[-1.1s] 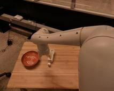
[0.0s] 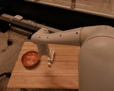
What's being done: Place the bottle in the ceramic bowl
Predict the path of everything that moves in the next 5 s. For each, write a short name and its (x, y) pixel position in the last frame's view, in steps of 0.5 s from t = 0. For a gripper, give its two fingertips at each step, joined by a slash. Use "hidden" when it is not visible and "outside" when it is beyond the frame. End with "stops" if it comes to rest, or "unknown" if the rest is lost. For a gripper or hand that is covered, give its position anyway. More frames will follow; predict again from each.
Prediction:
small white bottle: (51, 58) (51, 58) (51, 58) (51, 58) (51, 58) (51, 58) (51, 58) (51, 58) (49, 57) (42, 54) (35, 55)
robot's right gripper: (40, 60)/(51, 59) (40, 60)/(51, 59) (40, 60)/(51, 59) (43, 58)/(54, 57) (48, 55)/(57, 54) (48, 54)/(56, 53) (47, 55)/(56, 54) (49, 55)/(56, 55) (50, 54)/(51, 54) (43, 52)/(44, 52) (34, 52)/(36, 52)

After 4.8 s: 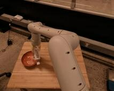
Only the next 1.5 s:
small white bottle: (37, 55) (32, 55) (32, 55) (30, 55)
robot's right gripper: (37, 52)/(38, 52) (30, 54)/(35, 52) (26, 54)/(36, 50) (26, 54)/(36, 48)

